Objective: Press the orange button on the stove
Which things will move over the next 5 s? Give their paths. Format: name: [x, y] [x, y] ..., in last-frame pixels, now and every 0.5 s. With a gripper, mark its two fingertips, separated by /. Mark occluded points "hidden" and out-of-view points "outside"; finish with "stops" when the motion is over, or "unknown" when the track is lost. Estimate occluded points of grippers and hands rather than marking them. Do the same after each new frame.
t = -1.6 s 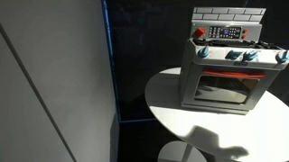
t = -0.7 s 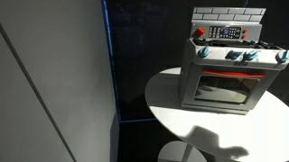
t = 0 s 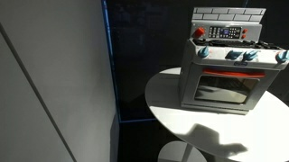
black robot gripper: outside outside outside outside [284, 33]/[287, 35] [278, 33]/[287, 35] [276, 32]/[287, 34] [274, 31]/[287, 34] [269, 30]/[287, 32] [263, 30]/[287, 32] [256, 30]/[281, 32]

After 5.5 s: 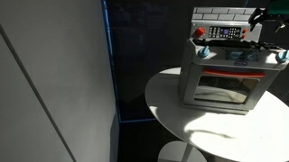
black robot gripper: [251, 31]/[275, 32] [249, 31]/[273, 32] [247, 32]/[271, 33] [247, 33]/[270, 34] [246, 33]/[270, 34] [244, 32]/[269, 34] [243, 32]/[268, 33] [243, 32]/[268, 33] [249, 31]/[273, 32] [256, 28]/[280, 29] [270, 23]/[287, 25]

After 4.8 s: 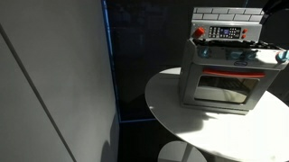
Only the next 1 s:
black robot gripper: [261, 25]/[286, 27] [283, 19]/[287, 22] outside

